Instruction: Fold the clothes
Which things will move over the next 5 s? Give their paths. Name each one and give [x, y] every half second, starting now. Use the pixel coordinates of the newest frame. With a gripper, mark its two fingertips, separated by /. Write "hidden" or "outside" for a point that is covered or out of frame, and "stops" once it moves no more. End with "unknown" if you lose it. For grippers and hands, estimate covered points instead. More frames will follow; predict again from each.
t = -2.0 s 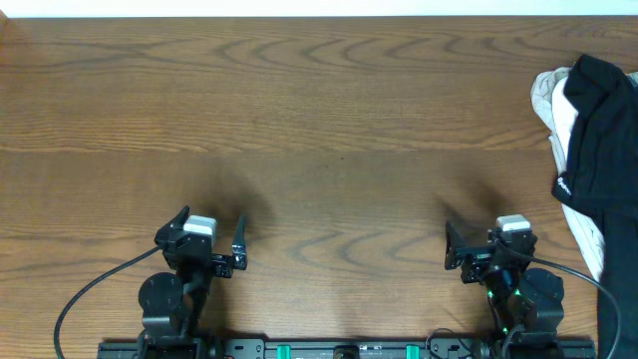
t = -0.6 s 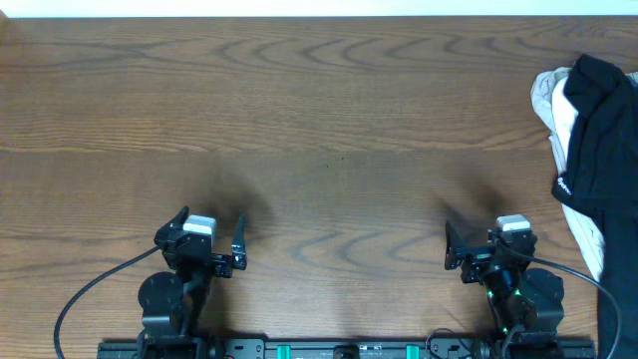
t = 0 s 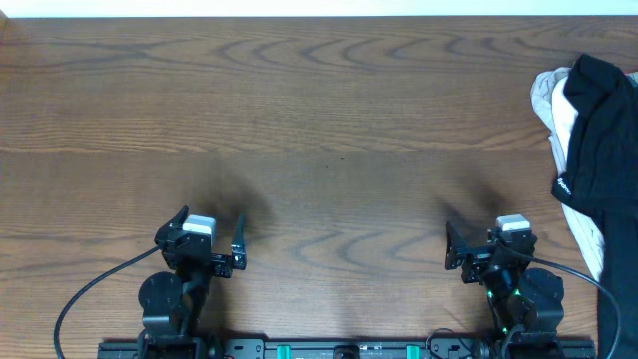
robot's left gripper: [189, 208]/[241, 216] [189, 208]/[241, 216] [189, 208]/[241, 216] [189, 208]/[241, 216] [189, 208]/[241, 216] [189, 208]/[241, 216] [189, 208]/[241, 216] [189, 208]/[241, 216] [222, 209]/[268, 229] [202, 199]/[253, 212] [179, 160]/[235, 162]
robot's right gripper: [448, 223]/[499, 217] [448, 223]/[499, 217] [448, 223]/[499, 217] [448, 223]/[499, 217] [448, 223]/[499, 217] [448, 223]/[499, 217] [448, 223]/[499, 217] [448, 223]/[499, 216] [436, 220]/[482, 207] [442, 207]/[490, 190] [440, 159]/[481, 161]

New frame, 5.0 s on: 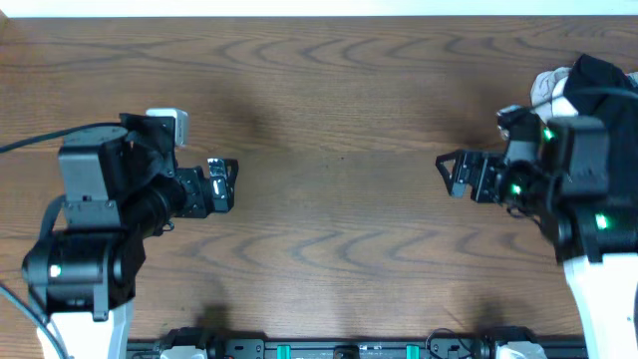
black shirt with white logo: [607, 142] [607, 142] [607, 142] [607, 142] [594, 148] [560, 165] [474, 191] [399, 204] [399, 201] [399, 201] [392, 198]
robot's left gripper: [179, 160]/[235, 162] [185, 166]/[239, 166] [189, 167]/[241, 166] [189, 167]/[242, 166] [189, 166]/[240, 165] [175, 148]/[229, 148] [119, 139]/[187, 136] [110, 148]/[179, 143] [227, 109]/[274, 123] [306, 113]/[337, 132] [331, 133]/[334, 135]
robot's right gripper: [440, 159]/[481, 161] [549, 113]/[592, 139] [567, 119]/[599, 141] [583, 142]/[595, 151] [584, 120]/[584, 120] [540, 78]/[540, 78] [367, 99]/[367, 99] [295, 149]/[319, 136] [428, 105]/[458, 113] [439, 116]/[469, 126] [440, 117]/[470, 127]

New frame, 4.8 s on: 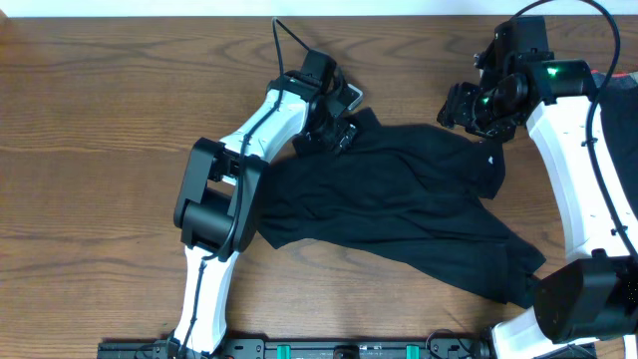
black shirt with white logo: [399, 201] [381, 193] [297, 170] [295, 170] [295, 170] [293, 167] [291, 166] [291, 166] [291, 166] [289, 167] [302, 164]
robot's left gripper: [326, 127]/[349, 144] [282, 122]/[283, 123] [179, 139]/[183, 137] [145, 110]/[173, 101] [141, 137]/[176, 126] [138, 169]/[174, 157] [167, 205]/[197, 194] [230, 256]/[257, 253] [231, 244]/[257, 241] [238, 249]/[243, 249] [219, 219]/[221, 219]
robot's right gripper: [439, 117]/[470, 127] [441, 118]/[474, 127] [435, 143]/[468, 151] [418, 154]/[439, 156] [408, 165]/[429, 167] [404, 168]/[404, 168] [433, 162]/[433, 162] [434, 163]/[434, 163] [434, 162]/[434, 162] [434, 161]/[434, 161] [455, 155]/[455, 155]

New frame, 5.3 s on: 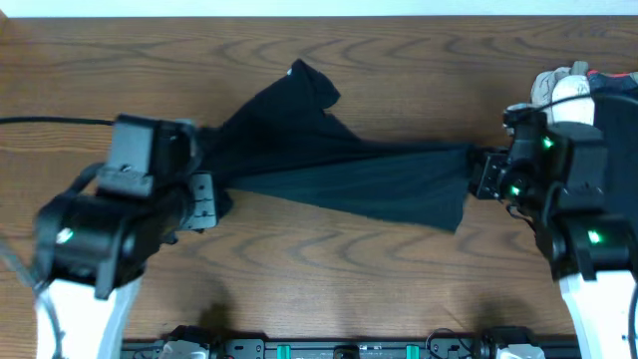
black shirt with white logo: [324, 160] [317, 193] [334, 193] [327, 124] [319, 129] [338, 145] [351, 140] [356, 130] [351, 108] [310, 149] [278, 173]
robot's left gripper: [194, 189]/[196, 189] [128, 172]/[130, 172] [160, 113]/[162, 113] [201, 62]/[202, 62] [166, 100]/[168, 100] [172, 101]/[174, 101] [184, 97]/[186, 97] outside [187, 16]/[188, 17] [214, 79]/[216, 80] [210, 80]/[212, 81]
robot's right gripper: [471, 151]/[471, 151] [519, 127]/[519, 127] [513, 103]/[513, 103] [477, 64]/[477, 64] [487, 94]/[487, 94] [526, 74]/[526, 74] [532, 76]/[532, 76] [518, 53]/[518, 53] [515, 32]/[515, 32] [491, 132]/[505, 130] [458, 131]/[473, 129]

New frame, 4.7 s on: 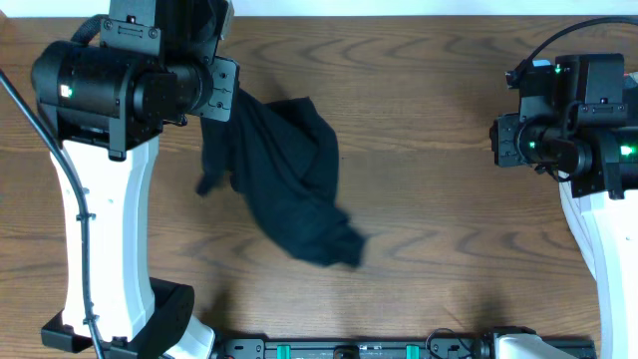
black shirt with white logo: [281, 175] [275, 172] [267, 172] [254, 170] [246, 170] [241, 169] [239, 163] [232, 155] [227, 155] [228, 155] [294, 143]
robot's left gripper: [214, 79]/[216, 80] [208, 80]/[210, 80] [187, 72]/[189, 73] [176, 68]/[178, 68] [175, 64]/[177, 65] [175, 63]/[177, 64] [172, 60]/[173, 60] [157, 51]/[159, 51] [157, 51]/[159, 51] [157, 51]/[159, 52] [163, 68]/[165, 68]
robot's right gripper: [491, 132]/[504, 130] [412, 145]/[429, 141] [302, 193]/[310, 183] [279, 212]/[285, 201] [264, 217]/[268, 201] [254, 233]/[256, 223] [283, 223]/[287, 212] [262, 214]/[267, 202] [243, 221]/[246, 207] [260, 221]/[260, 221] [405, 100]/[405, 100]

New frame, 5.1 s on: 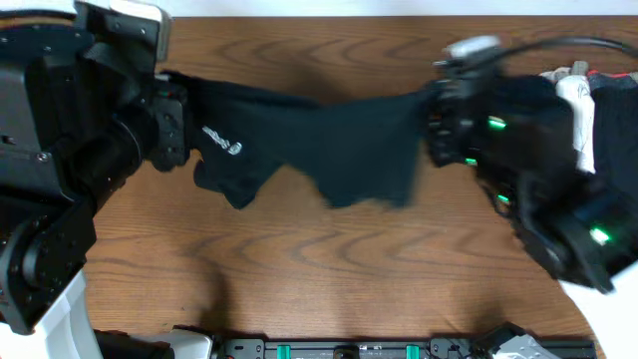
black shirt with white logo: [311, 140] [325, 148] [340, 157] [353, 165] [362, 170] [371, 177] stops
robot's left gripper: [168, 80]/[170, 80] [187, 107]/[189, 108] [214, 86]/[216, 86] [260, 82]/[263, 83] [251, 83]/[284, 89] [275, 104]/[306, 110] [311, 166]/[335, 171] [320, 151]/[343, 157] [319, 156]/[339, 162] [306, 160]/[330, 169] [313, 161]/[331, 170]
robot's right gripper: [440, 90]/[440, 90] [484, 92]/[484, 92] [488, 82]/[488, 82] [458, 77]/[458, 77] [465, 66]/[465, 66] [497, 61]/[497, 61] [498, 65]/[498, 65] stops

